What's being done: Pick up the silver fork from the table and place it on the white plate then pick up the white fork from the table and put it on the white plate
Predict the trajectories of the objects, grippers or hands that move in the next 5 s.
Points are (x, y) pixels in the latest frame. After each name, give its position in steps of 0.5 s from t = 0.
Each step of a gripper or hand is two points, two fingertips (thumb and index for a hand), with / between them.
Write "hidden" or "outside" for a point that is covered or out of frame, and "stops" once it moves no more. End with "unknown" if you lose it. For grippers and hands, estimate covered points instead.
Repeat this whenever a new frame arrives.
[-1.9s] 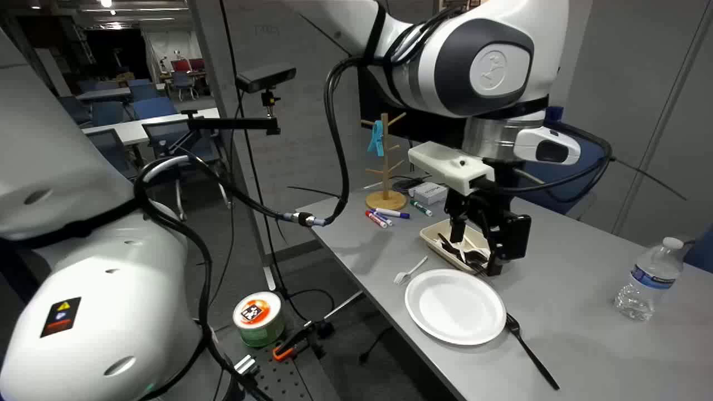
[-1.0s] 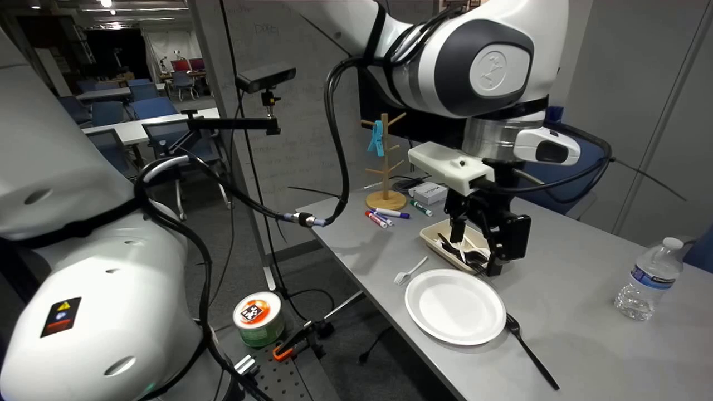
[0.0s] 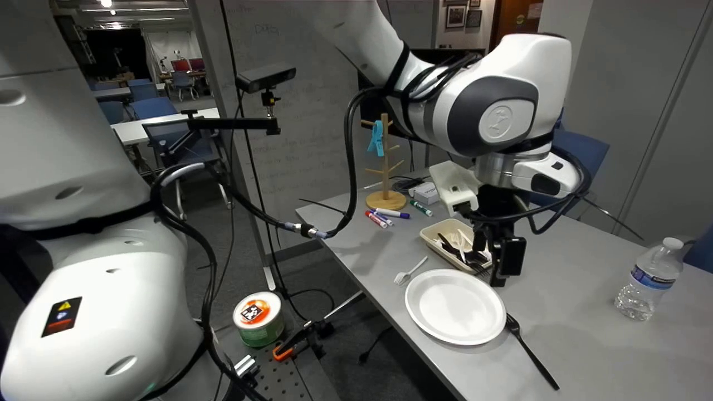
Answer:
white paper plate: (455, 306) (455, 306) (455, 306) (455, 306) (455, 306) (455, 306) (455, 306) (455, 306) (455, 306) (447, 315) (446, 317)
gripper: (497, 285)/(480, 253) (507, 306)/(502, 272) (510, 312)/(507, 277) (499, 323)/(502, 290) (500, 333)/(509, 302) (505, 346)/(518, 316) (512, 361)/(529, 332) (519, 372)/(538, 344) (529, 375)/(544, 355) (535, 364)/(538, 360) (541, 361)/(544, 358)

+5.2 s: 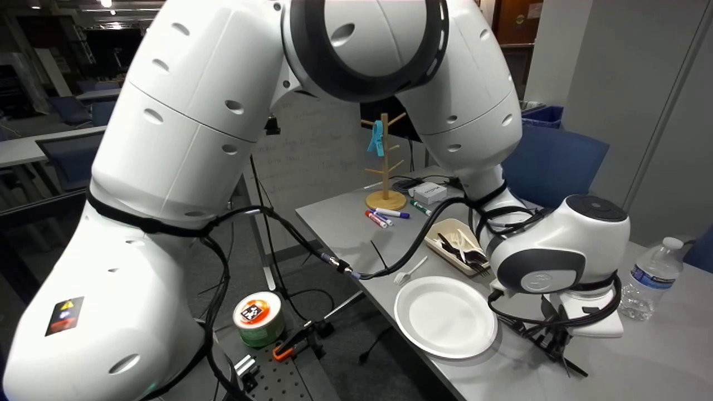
dark metal fork: (547, 348) (545, 338) (545, 330) (547, 327) (548, 327) (571, 318) (529, 314) (498, 314) (479, 317) (482, 323) (483, 324)
gripper: (550, 357)/(554, 354) (555, 350)/(558, 347) (556, 340)/(559, 337) (557, 338)/(560, 334) (558, 338)/(561, 335) (585, 330)/(588, 326) (541, 325)/(544, 321) (508, 327)/(511, 323) (489, 329)/(491, 325) (487, 336)/(498, 317) (492, 329)/(509, 298)

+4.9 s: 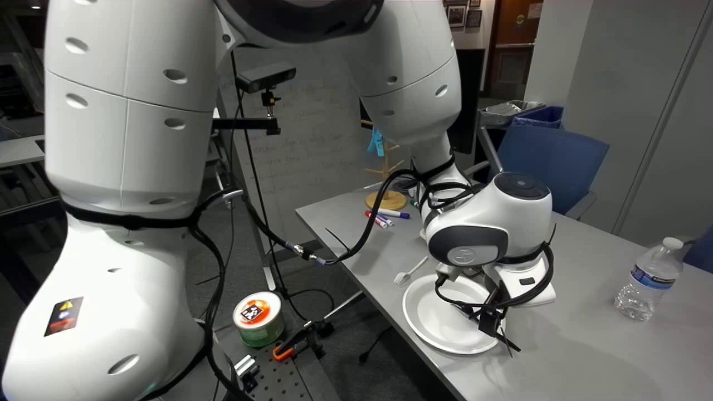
human hand: outside outside outside outside outside outside outside outside (25, 171)/(21, 191) (25, 182)/(20, 202) (27, 193)/(21, 209)
gripper: (490, 333)/(507, 302) (486, 311)/(501, 281) (456, 284)/(462, 254) (447, 262)/(440, 234) (445, 256)/(434, 229) (449, 261)/(432, 237) (430, 241)/(405, 225) (419, 242)/(393, 229) (421, 253)/(394, 240) (422, 264)/(395, 251) (428, 269)/(402, 259)

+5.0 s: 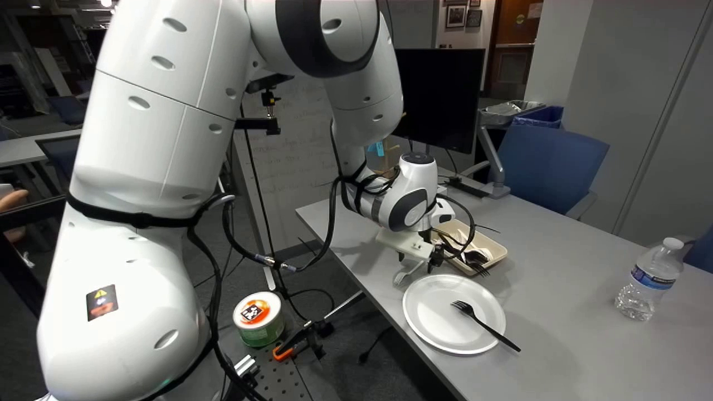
small white plastic fork: (410, 271) (410, 271) (414, 271) (420, 265) (427, 262) (437, 276) (449, 290) (454, 296) stops
gripper: (428, 269)/(402, 259) (427, 273)/(408, 265) (421, 267)/(418, 266) (422, 265)/(420, 264) (436, 254)/(435, 253) (451, 267)/(449, 266) (461, 285)/(459, 283) (472, 294)/(460, 282) (483, 294)/(457, 270) (486, 280)/(460, 256) (477, 262)/(451, 237)

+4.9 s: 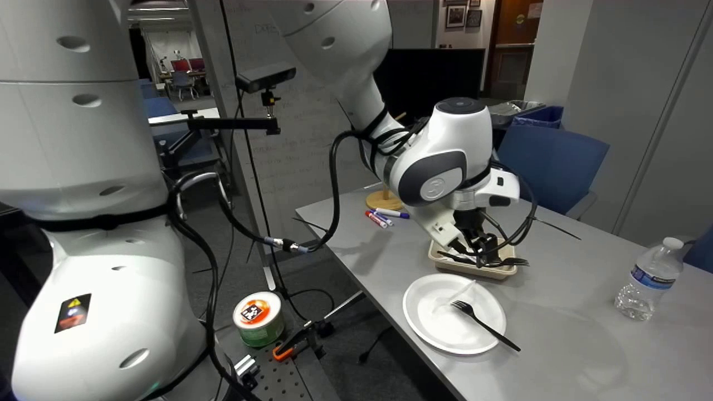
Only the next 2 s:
gripper: (480, 264)/(454, 240) (460, 249)/(435, 223) stops

